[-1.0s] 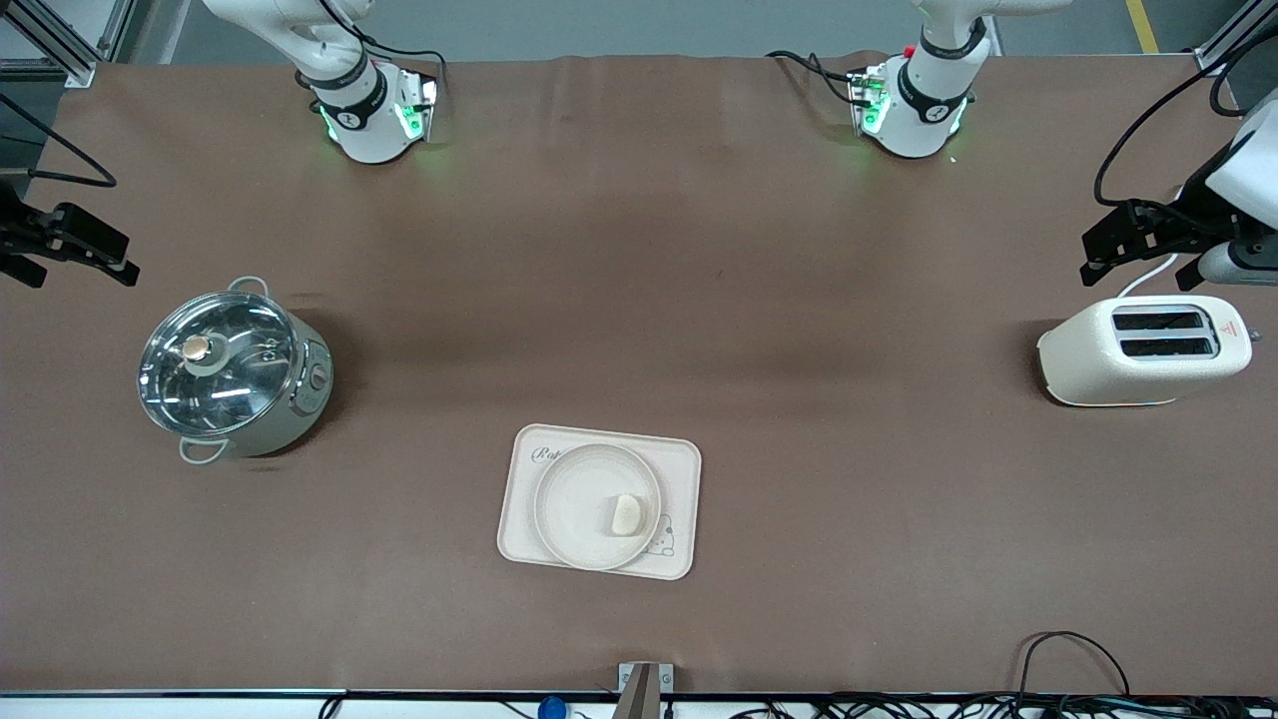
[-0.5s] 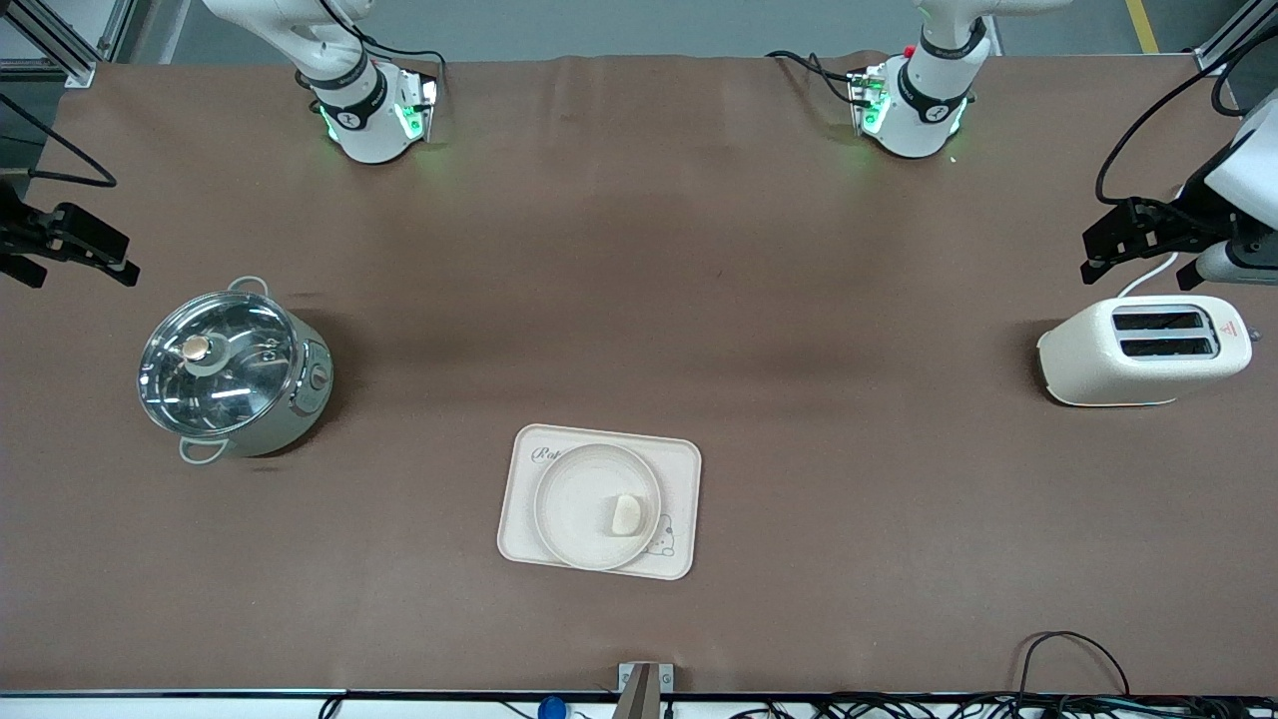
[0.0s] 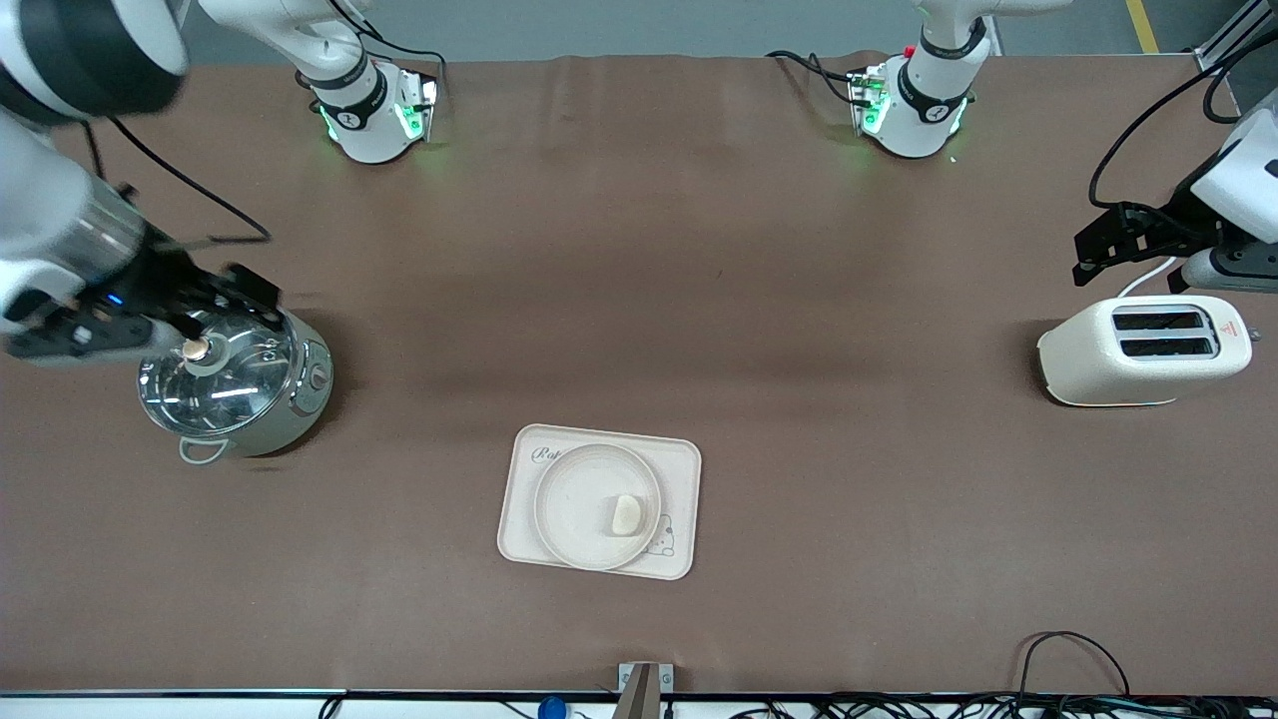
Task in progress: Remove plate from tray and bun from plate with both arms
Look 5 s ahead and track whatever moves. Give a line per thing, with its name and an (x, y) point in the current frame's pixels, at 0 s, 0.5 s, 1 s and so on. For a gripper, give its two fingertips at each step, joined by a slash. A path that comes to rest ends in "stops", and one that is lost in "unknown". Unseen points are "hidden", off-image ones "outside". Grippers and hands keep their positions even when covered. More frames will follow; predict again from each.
round cream plate: (597, 505) (597, 505) (597, 505) (597, 505) (598, 505) (603, 501) (611, 436) (612, 366) (611, 353) stops
small white bun: (627, 515) (627, 515) (627, 515) (627, 515) (628, 514) (634, 508) (643, 443) (643, 373) (640, 357) (639, 357) hidden
robot's left gripper: (1080, 279)/(1168, 286) (1081, 279)/(1169, 286) (1081, 280)/(1167, 286) (1080, 277)/(1167, 284) (1080, 277)/(1167, 284) (1080, 277)/(1167, 284) (1080, 277)/(1167, 284) (1080, 277)/(1167, 284) (1076, 271)/(1162, 279) (937, 302)/(1009, 312) (689, 360)/(754, 367)
robot's right gripper: (202, 333)/(278, 325) (381, 429)/(442, 426) (478, 459)/(529, 462) (511, 485)/(558, 489) (531, 499)/(547, 500) (538, 508)/(540, 508) (552, 442)/(554, 442) (550, 360)/(552, 360) (551, 352)/(558, 352) (531, 357)/(575, 356) (320, 359)/(382, 350)

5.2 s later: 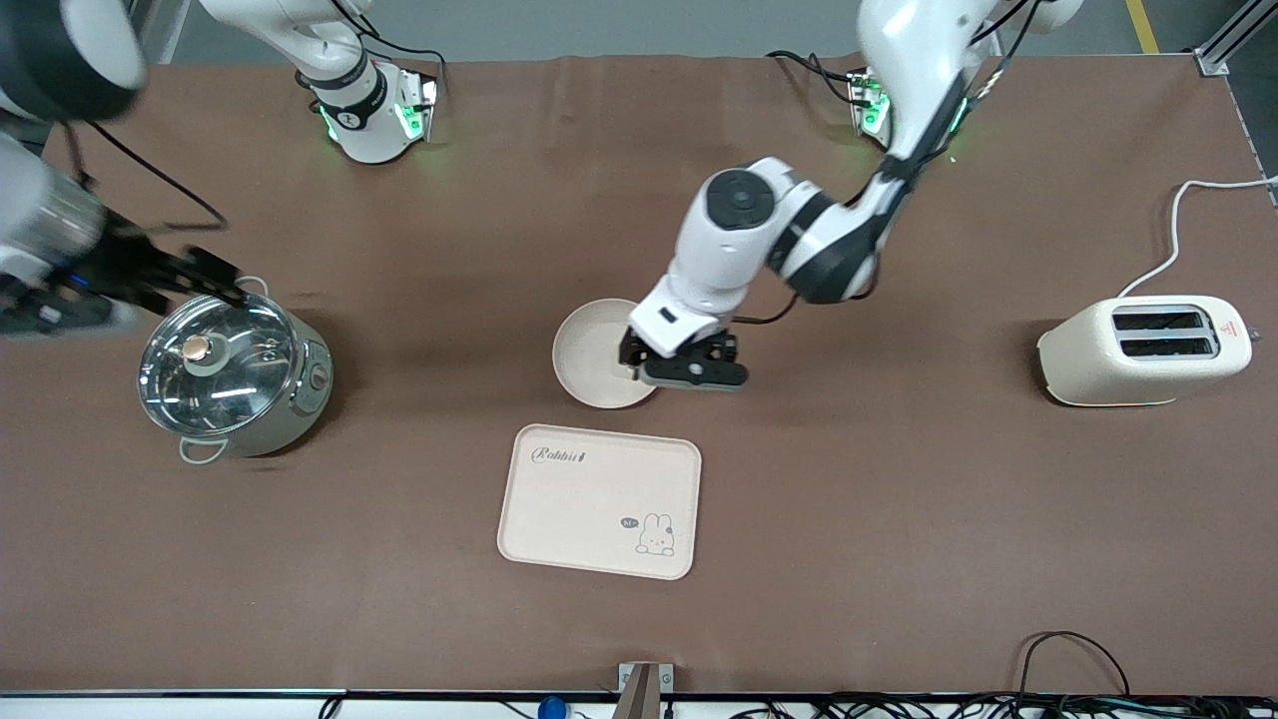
robot's left gripper: (634, 374)/(693, 380) (612, 378)/(665, 379) (600, 366)/(652, 365) (609, 369)/(656, 368) (630, 371)/(641, 370) (726, 393)/(732, 393) (868, 438)/(874, 439) (863, 438)/(887, 440) (868, 443)/(925, 449) (968, 388)/(1039, 396) (1091, 261)/(1181, 270)
robot's right gripper: (166, 305)/(237, 299) (31, 234)/(117, 236) (36, 238)/(122, 239) (35, 238)/(122, 239) (37, 245)/(124, 245) (39, 246)/(125, 247) (50, 248)/(135, 246) (68, 249)/(153, 245) stops

